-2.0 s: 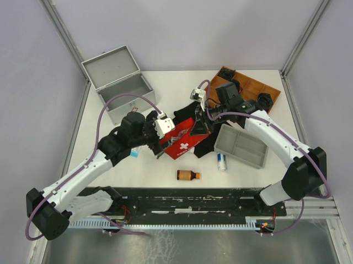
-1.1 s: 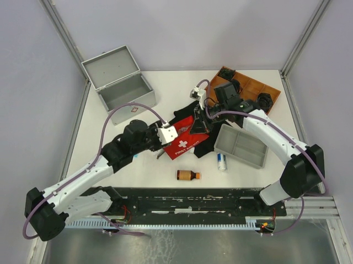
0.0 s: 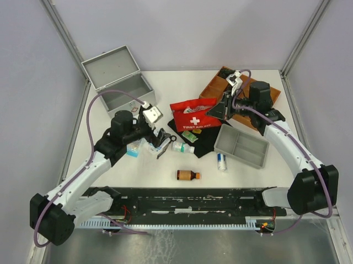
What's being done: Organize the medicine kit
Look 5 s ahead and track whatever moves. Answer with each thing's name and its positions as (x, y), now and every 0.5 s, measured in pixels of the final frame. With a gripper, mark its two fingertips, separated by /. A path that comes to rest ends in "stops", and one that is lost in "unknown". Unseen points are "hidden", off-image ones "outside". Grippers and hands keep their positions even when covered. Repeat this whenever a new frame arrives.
red first aid pouch: (195, 115) (191, 111) (188, 111) (185, 116) (185, 116) (185, 117) (181, 115) (180, 117) (183, 122) (183, 124) (182, 126)
robot's left gripper: (158, 118)/(170, 133) (163, 107)/(170, 119) (169, 109)/(172, 119) (169, 115)/(171, 125) (169, 118)/(170, 125) (169, 121)/(169, 124) (168, 120)/(168, 120) (170, 121)/(170, 121) (175, 124)/(175, 124) (177, 126)/(177, 126) (177, 128)/(177, 128)
robot's right gripper: (206, 113)/(206, 113) (205, 103)/(205, 103) (199, 111)/(199, 111) (198, 114)/(198, 114) (198, 112)/(198, 112) (198, 113)/(198, 113) (199, 109)/(204, 105) (191, 118)/(197, 111) (171, 125)/(175, 120) (170, 121)/(173, 118) (171, 122)/(173, 120)

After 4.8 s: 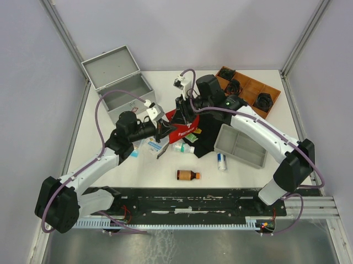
robot's right gripper: (171, 121)/(173, 119) (173, 120)/(174, 120) (179, 116)/(179, 116) (178, 121)/(181, 116) (175, 123)/(178, 119) (172, 123)/(174, 119) (172, 125)/(174, 122) (173, 124)/(174, 123) (179, 120)/(179, 120) (190, 113)/(190, 113) (195, 113)/(197, 112)

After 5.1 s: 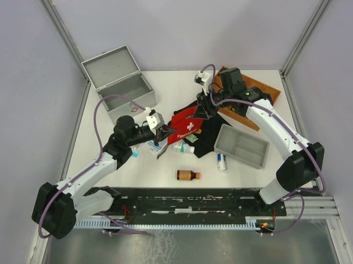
red first aid pouch: (185, 125) (185, 128) (185, 128) (185, 128) (185, 128) (186, 128) (185, 126) (186, 120) (188, 121) (189, 125) (161, 95)
robot's left gripper: (177, 130)/(177, 130) (178, 132)/(178, 132) (178, 132)/(178, 132) (178, 132)/(178, 132) (178, 132)/(178, 132) (178, 133)/(178, 133) (177, 130)/(177, 130) (174, 125)/(174, 125) (175, 127)/(175, 127) (176, 129)/(176, 129) (150, 97)/(150, 97)
robot's right gripper: (193, 116)/(196, 113) (189, 121)/(193, 116) (187, 121)/(189, 119) (188, 119)/(189, 118) (189, 119)/(190, 118) (190, 120)/(190, 118) (192, 117)/(192, 117) (204, 109)/(204, 109) (213, 108)/(213, 108) (214, 124)/(222, 113) (213, 128)/(223, 120)

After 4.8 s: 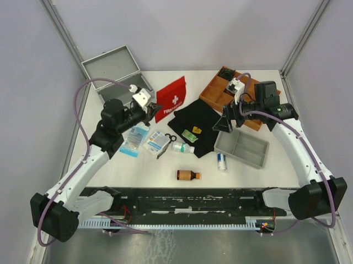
red first aid pouch: (170, 99) (140, 87) (123, 85) (126, 87) (130, 89) (128, 93) (127, 95) (126, 97) (125, 101) stops
robot's left gripper: (162, 105)/(162, 105) (132, 87)/(132, 87) (120, 86)/(120, 86) (124, 88)/(124, 88) (127, 88)/(127, 88) (123, 91)/(127, 90) (116, 89)/(121, 88) (109, 90)/(119, 89) (104, 86)/(119, 87) (122, 94)/(136, 99) (131, 105)/(141, 110)

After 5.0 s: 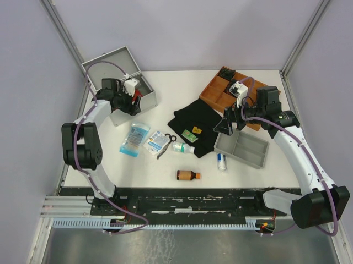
red first aid pouch: (125, 102) (131, 112) (132, 115) stops
grey metal case with lid: (120, 87) (122, 97) stops
clear blue plastic packet: (135, 140) (136, 146) (137, 148) (138, 148) (139, 148) (140, 148) (140, 147) (143, 144) (142, 130) (141, 118) (134, 112)
white and blue gauze packet: (157, 143) (158, 148) (159, 149) (159, 150) (159, 150) (159, 151) (158, 152) (158, 159) stops
robot's left gripper: (131, 105)/(141, 111) (140, 120)/(147, 126) (132, 124)/(135, 129) (129, 113)/(139, 126) (135, 144)/(142, 156) (133, 148)/(140, 160) (137, 153)/(138, 156) (134, 157)/(134, 157) (138, 145)/(138, 145) (138, 124)/(138, 124) (128, 117)/(128, 117)

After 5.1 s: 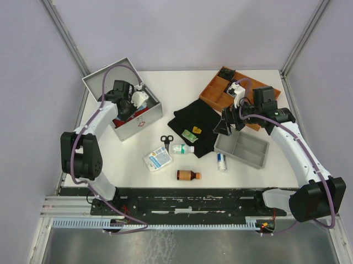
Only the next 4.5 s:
white and blue gauze packet: (158, 159) (158, 159) (158, 159) (158, 159) (158, 159) (158, 159) (157, 159) (153, 150) (145, 129) (137, 108)
robot's left gripper: (126, 118)/(126, 118) (121, 119)/(122, 119) (115, 108)/(123, 118) (128, 115)/(138, 129) (147, 145)/(153, 158) (150, 149)/(155, 159) (154, 155)/(155, 157) (152, 150)/(152, 150) (142, 114)/(142, 114) (129, 99)/(129, 99)

